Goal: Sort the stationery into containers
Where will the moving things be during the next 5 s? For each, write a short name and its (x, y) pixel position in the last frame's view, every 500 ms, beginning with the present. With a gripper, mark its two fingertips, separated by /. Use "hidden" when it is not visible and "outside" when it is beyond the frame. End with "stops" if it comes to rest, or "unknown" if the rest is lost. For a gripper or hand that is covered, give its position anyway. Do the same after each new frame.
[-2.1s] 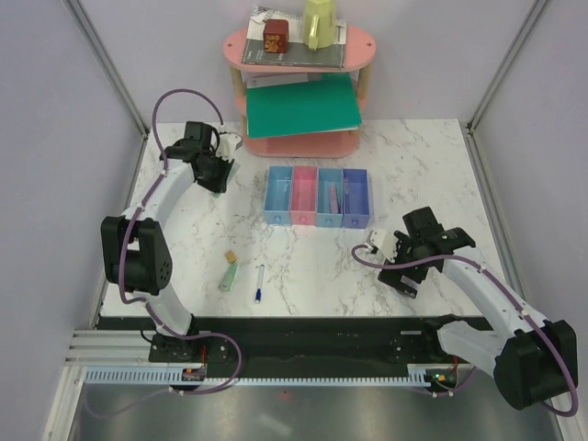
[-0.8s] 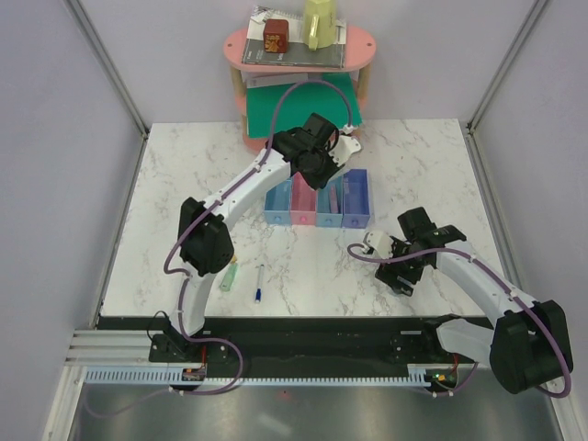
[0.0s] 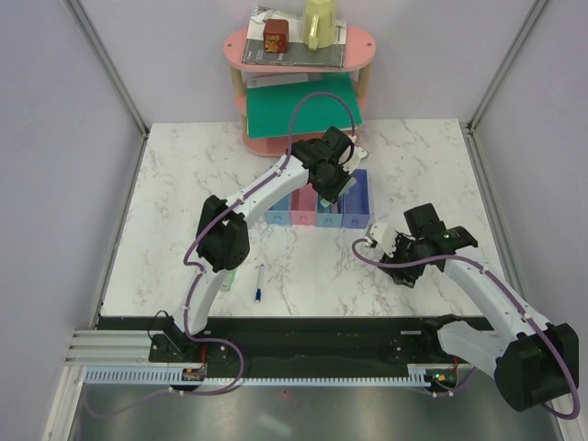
green highlighter: (338, 192) (331, 194) (321, 197) stops
robot's left gripper: (331, 198)/(334, 201) (325, 200)/(329, 202) (320, 195)/(337, 205) (319, 169)/(337, 180) (255, 171)/(275, 181) (224, 190)/(246, 201) (213, 208)/(235, 220) (212, 208)/(234, 220) (213, 211)/(235, 222) (216, 214)/(238, 226) (216, 229)/(236, 242)
robot's right gripper: (395, 281)/(402, 262) (396, 253)/(405, 233) (396, 243)/(405, 222) (391, 231)/(401, 211) (355, 207)/(363, 187) (303, 181)/(310, 162) (277, 180)/(283, 162) (277, 181)/(283, 164) (279, 186)/(285, 167) (280, 189)/(288, 164) (309, 178)/(321, 150)

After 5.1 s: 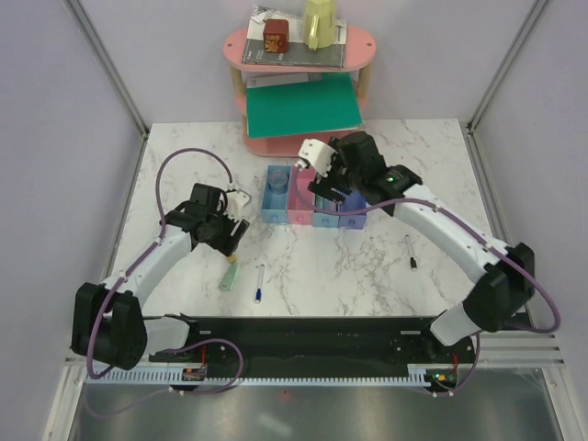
robot's left gripper: (216, 234)/(235, 247) (219, 241)/(236, 252) (222, 245)/(236, 254) (226, 245)/(239, 254) (226, 252)/(239, 261) (231, 247)/(242, 256) (234, 245)/(244, 253) (239, 241)/(247, 249) (238, 243)/(248, 251) (240, 249)/(243, 251) (239, 251)/(239, 251)
robot's right gripper: (328, 188)/(341, 159) (388, 262)/(399, 234) (396, 265)/(409, 241) (399, 264)/(415, 240) (400, 264)/(415, 240) (407, 266)/(424, 246) (405, 269)/(418, 257) (409, 268)/(415, 263) (409, 267)/(414, 263) (410, 266)/(413, 264) (412, 254)/(415, 252)

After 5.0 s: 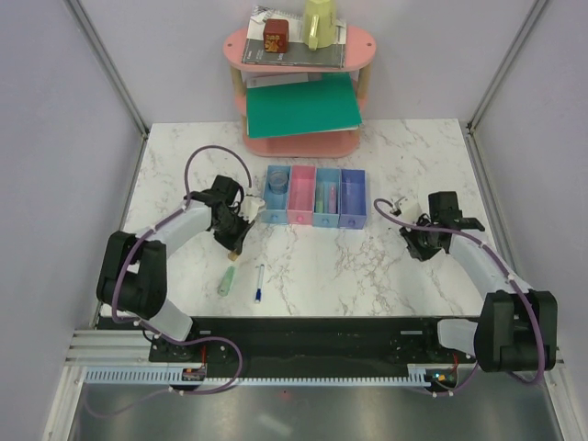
small tan eraser: (233, 255) (257, 192) (298, 185) (300, 186) (301, 197) (297, 205) stops
white marker with black cap: hidden hidden (362, 172) (353, 177) (350, 183) (353, 198) stops
robot's left gripper: (239, 251)/(239, 251) (264, 184)/(264, 184) (304, 180)/(304, 180) (306, 183)/(306, 183) (302, 187)/(308, 192) (299, 179)/(310, 187) (244, 223)/(260, 240) (221, 260)/(239, 278) (217, 280)/(230, 293) (222, 284)/(225, 287) (238, 258)/(242, 261)
robot's right gripper: (412, 254)/(415, 252) (406, 213)/(409, 211) (369, 189)/(372, 187) (359, 193)/(361, 192) (357, 198)/(360, 197) (354, 206)/(363, 201) (359, 181)/(375, 169) (369, 194)/(386, 177) (371, 198)/(389, 180) stops

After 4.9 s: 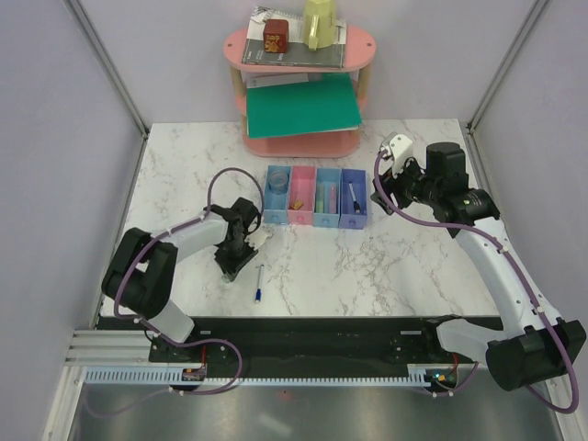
translucent green correction tape: (230, 270) hidden hidden hidden (299, 191) (299, 191) (299, 191) (299, 191) (299, 191) hidden hidden
white marker with blue cap: (259, 283) (259, 283) (259, 283) (259, 283) (259, 283) (259, 283) (258, 282) (256, 281) (255, 281) (287, 251) (313, 199)
robot's left gripper: (229, 274)/(233, 277) (257, 202)/(261, 206) (291, 175)/(295, 178) (296, 190)/(302, 194) (293, 186)/(307, 195) (249, 249)/(264, 260) (251, 273)/(266, 279) (254, 280)/(264, 284) (258, 282)/(258, 282) (289, 257)/(289, 257) (317, 196)/(317, 196)
robot's right gripper: (372, 196)/(389, 179) (362, 221)/(377, 205) (363, 225)/(378, 210) (365, 228)/(380, 213) (366, 227)/(381, 211) (368, 226)/(383, 210) (371, 224)/(387, 207) (372, 223)/(388, 207) (371, 221)/(387, 205) (366, 221)/(382, 203) (357, 225)/(371, 200)

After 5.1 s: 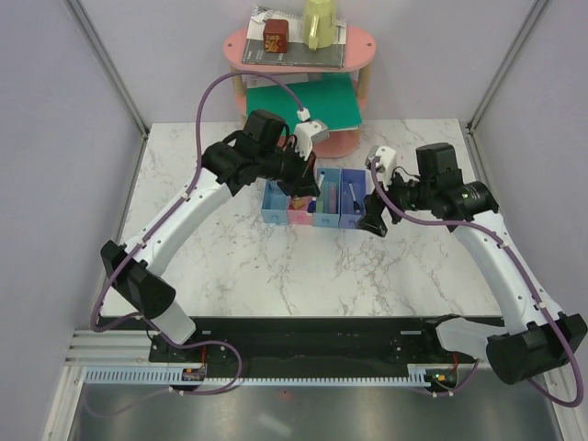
white marker with blue cap: (316, 193) (338, 170) (344, 169) (345, 168) (346, 165) (351, 162) (354, 174) (352, 187) (348, 196) stops
robot's left gripper: (319, 193)/(319, 193) (341, 169)/(341, 169) (347, 170)/(347, 170) (348, 168)/(348, 168) (336, 170)/(350, 187) (275, 173)/(295, 186) (248, 183)/(271, 196) (246, 184)/(268, 197) (244, 185)/(267, 198) (233, 182)/(259, 194) (185, 181)/(214, 189)
robot's right gripper: (356, 224)/(370, 199) (345, 207)/(355, 180) (337, 200)/(344, 173) (334, 188)/(336, 181) (337, 180)/(338, 179) (345, 176)/(345, 175) (352, 189)/(352, 188) (352, 203)/(354, 202) (348, 207)/(359, 199) (359, 180)/(380, 160) (416, 177)/(446, 159)

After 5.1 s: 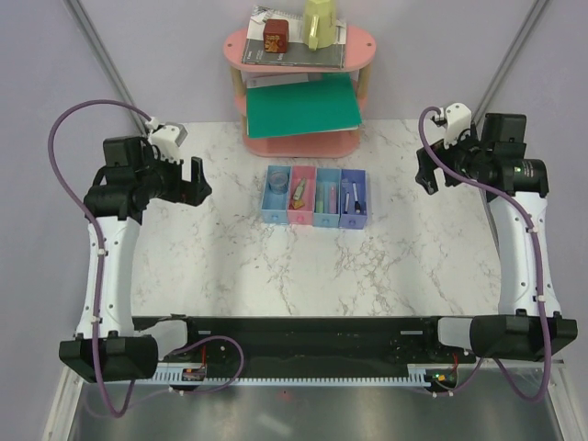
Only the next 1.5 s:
robot's left gripper: (181, 181)/(211, 189) (183, 196)/(212, 206) stops

